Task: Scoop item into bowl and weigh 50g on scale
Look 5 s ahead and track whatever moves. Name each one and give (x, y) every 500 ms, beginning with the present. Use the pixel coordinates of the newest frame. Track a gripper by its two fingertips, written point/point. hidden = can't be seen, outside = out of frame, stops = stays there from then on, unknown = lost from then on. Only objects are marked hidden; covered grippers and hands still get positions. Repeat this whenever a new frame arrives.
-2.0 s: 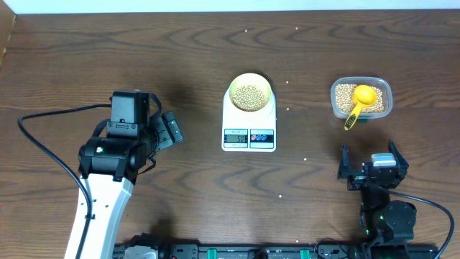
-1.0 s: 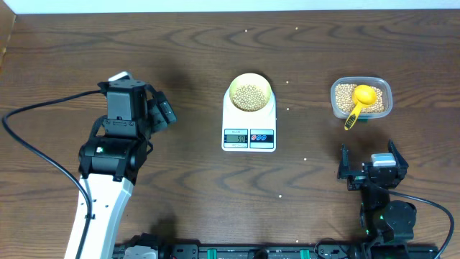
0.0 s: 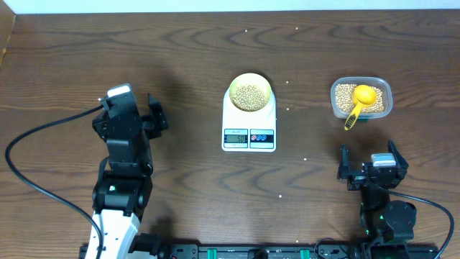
robot's left gripper: (111, 108)/(149, 98) (108, 120)/(147, 109) (108, 128)/(147, 117) (107, 131)/(146, 121) (108, 135)/(147, 126) (109, 139)/(147, 130) (110, 142)/(148, 135) (115, 149)/(152, 141) (121, 151)/(158, 145) (122, 151)/(159, 146) (125, 149)/(162, 146)

